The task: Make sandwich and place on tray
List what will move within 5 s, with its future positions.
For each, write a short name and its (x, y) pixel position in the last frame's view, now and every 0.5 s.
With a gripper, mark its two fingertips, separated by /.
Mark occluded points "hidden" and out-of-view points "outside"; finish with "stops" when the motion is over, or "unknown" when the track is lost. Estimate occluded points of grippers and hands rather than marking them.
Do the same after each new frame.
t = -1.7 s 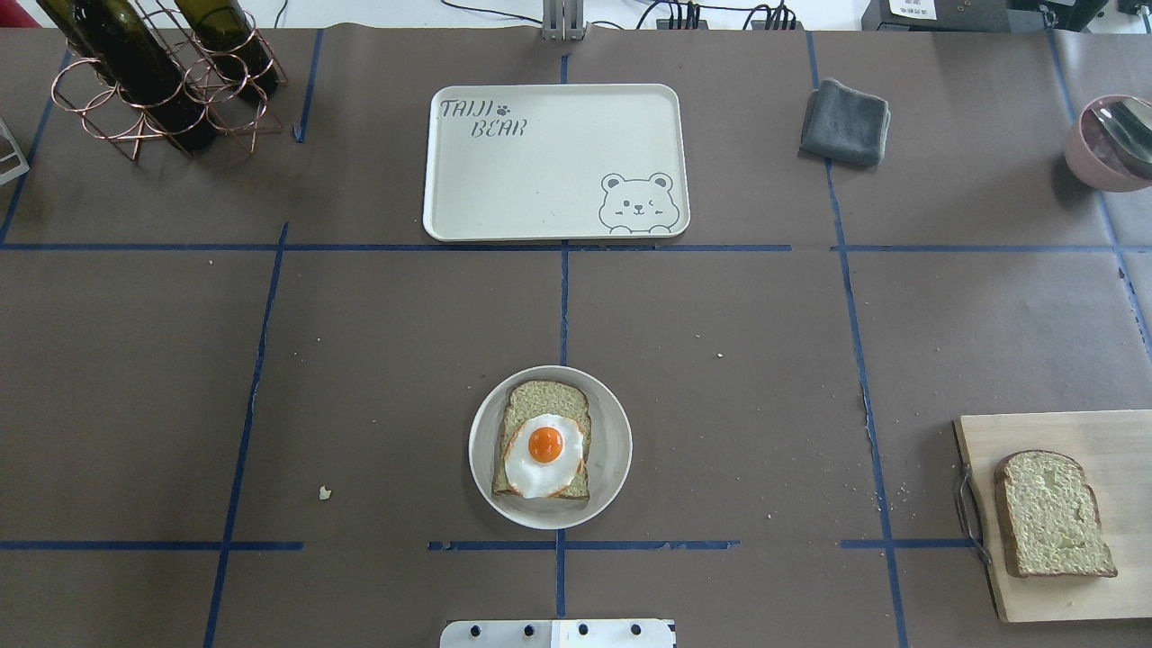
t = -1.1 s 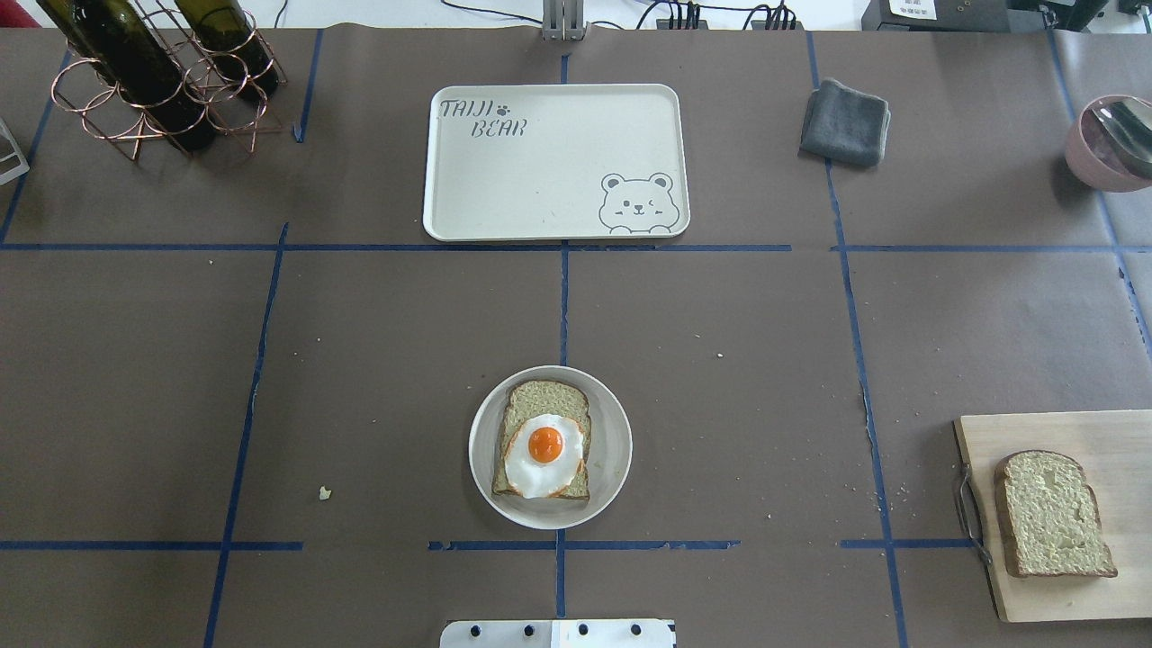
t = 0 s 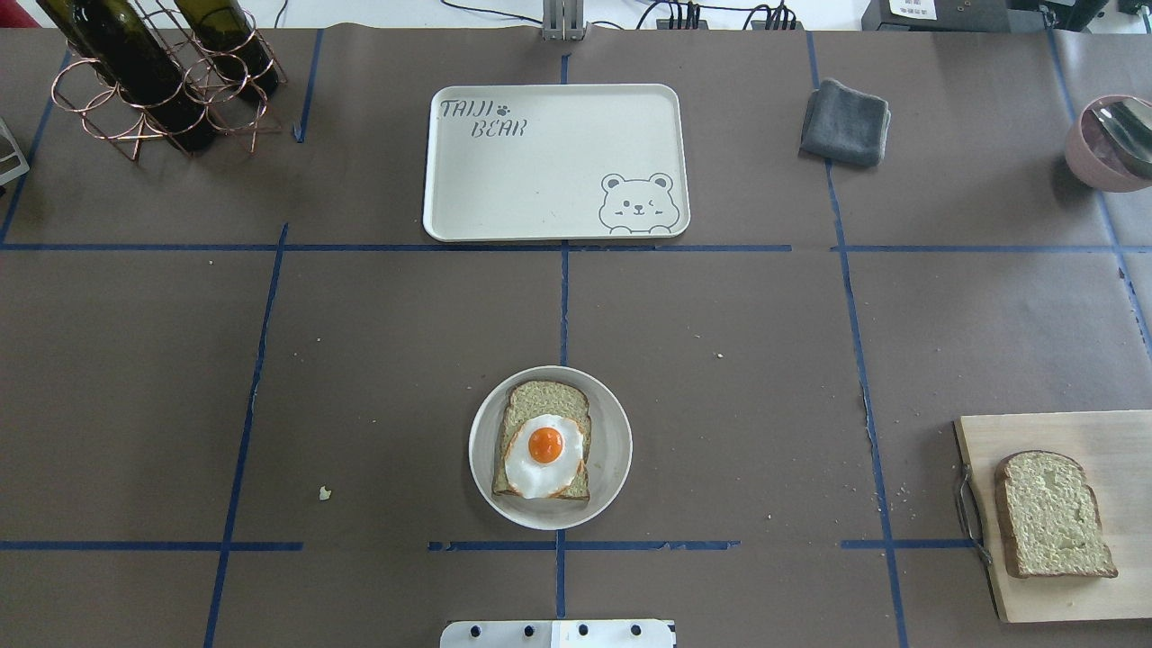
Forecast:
plain bread slice: (1053, 515) (1053, 515) (1053, 515) (1053, 515) (1053, 515) (1053, 515) (1053, 515) (1052, 515) (1049, 515) (1045, 514) (1032, 472)
robot's left gripper: outside (4, 148)/(66, 175) (84, 176)/(150, 189) (120, 196)/(187, 202) (128, 203)/(195, 208) stops
robot's right gripper: outside (1145, 282)/outside (1072, 359)/(1129, 365) (1067, 429)/(1127, 433) (1063, 471)/(1123, 472) (1063, 496)/(1121, 494) (1069, 514)/(1109, 512) (1076, 520)/(1099, 518) (1085, 520)/(1090, 519) (1084, 516)/(1086, 516) (1082, 477)/(1083, 477)

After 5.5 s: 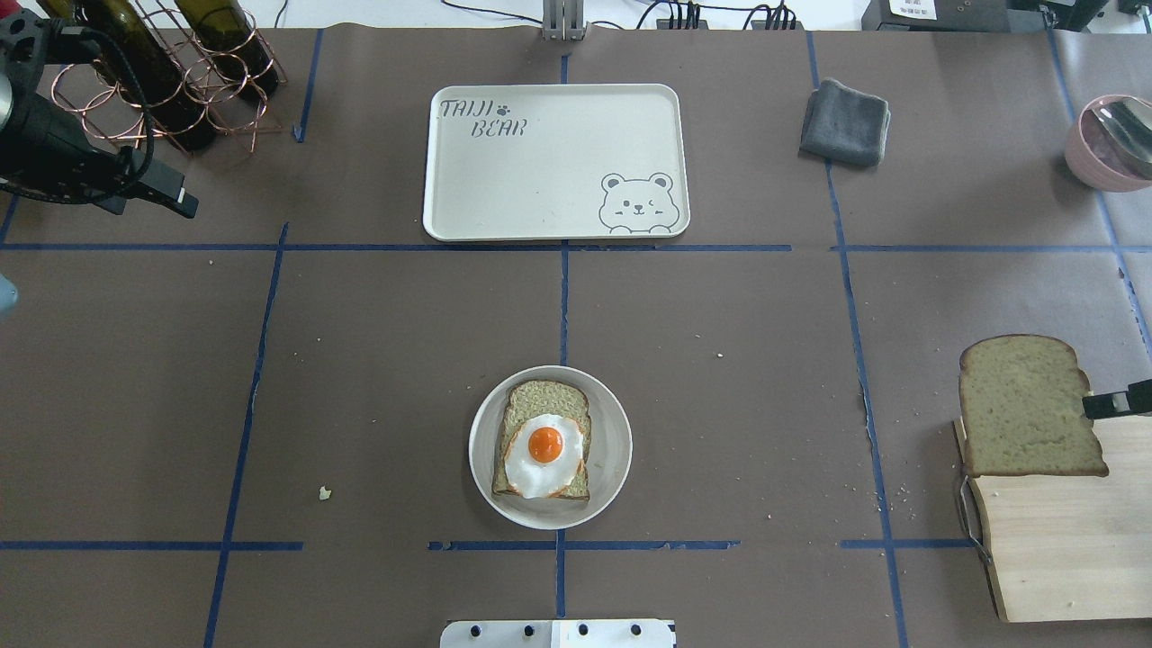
plain bread slice: (1028, 407) (813, 364) (624, 374) (542, 442) (531, 441) (539, 425) stops
robot's left gripper: (124, 208)/(191, 211) (123, 209)/(190, 212) (122, 210)/(189, 213) (122, 209)/(189, 212) (122, 210)/(189, 213) (123, 210)/(190, 213) (139, 214)/(206, 217) (242, 266)/(311, 260) (337, 347)/(406, 335) (426, 420)/(470, 413) (456, 451)/(486, 448)
robot's right gripper: (1080, 406)/(1082, 406) (891, 303)/(892, 304) (651, 376)/(654, 377) (570, 451)/(572, 452) (567, 444)/(569, 444) (578, 427)/(581, 428) (588, 390)/(638, 403) (667, 359)/(740, 359) (774, 312)/(847, 304) (893, 287)/(964, 274) (965, 277)/(1033, 262)

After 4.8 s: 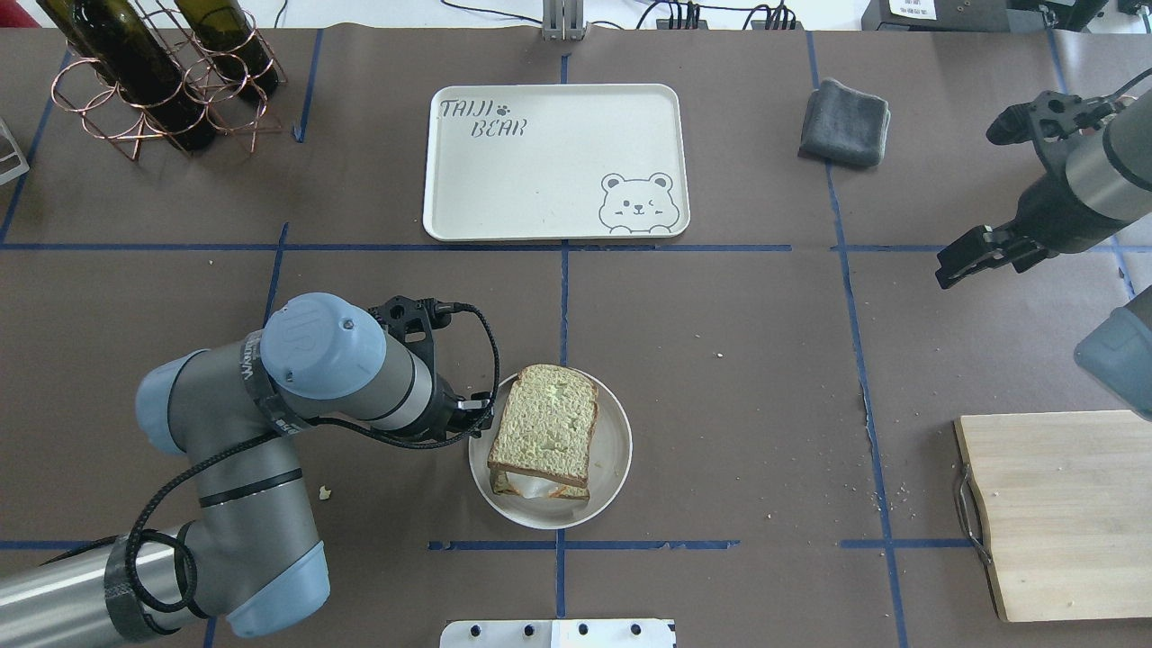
plain bread slice: (544, 425) (547, 422) (566, 409) (588, 396) (595, 344) (572, 228) (540, 139) (539, 125) stops
round white plate: (549, 446) (549, 446) (567, 436) (588, 424) (598, 372) (581, 254) (548, 162) (545, 145) stops
bread slice with fried egg: (542, 441) (542, 441) (560, 430) (581, 418) (590, 369) (575, 258) (545, 168) (544, 151) stops
robot's left gripper: (443, 436)/(477, 431) (467, 462)/(492, 459) (476, 462)/(488, 460) (499, 453)/(504, 452) (524, 414)/(528, 412) (526, 297)/(529, 294) (511, 216)/(513, 213) (517, 198)/(519, 195) (497, 217)/(513, 182) (416, 250)/(457, 203) (309, 228)/(371, 203)
robot's right gripper: (939, 282)/(1008, 267) (975, 274)/(1043, 260) (981, 272)/(1049, 259) (993, 271)/(1061, 257) (1032, 276)/(1099, 259) (1133, 279)/outside outside outside stops

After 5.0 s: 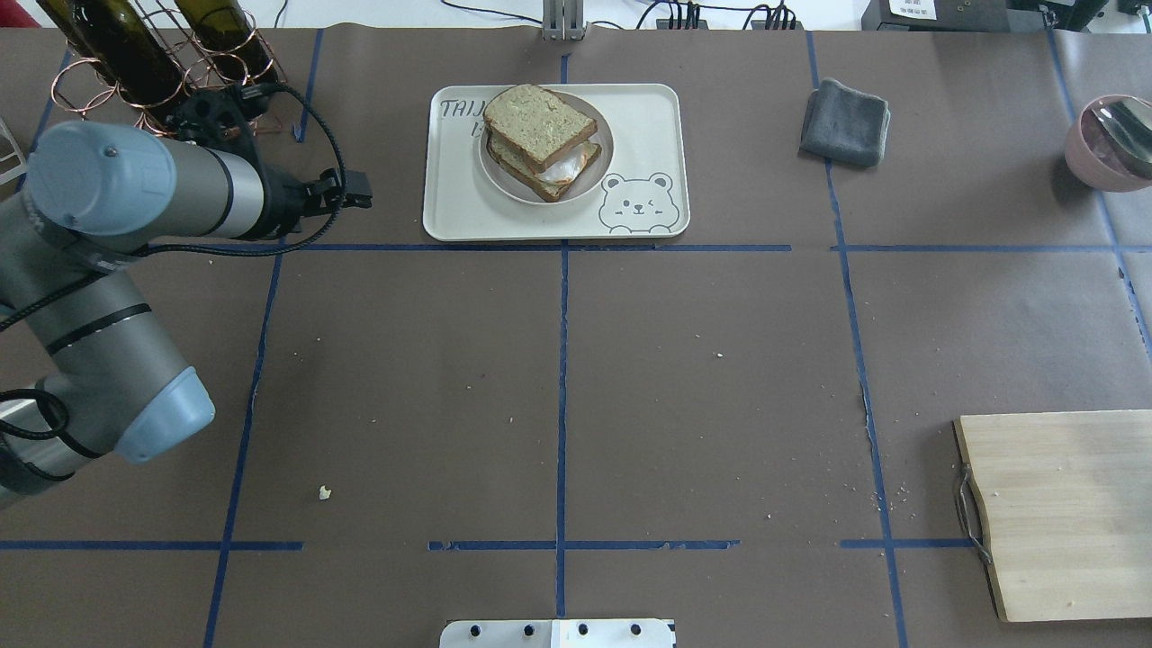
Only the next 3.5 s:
robot's left gripper: (300, 224)/(364, 201) (122, 163)/(197, 171) outside outside outside outside outside outside

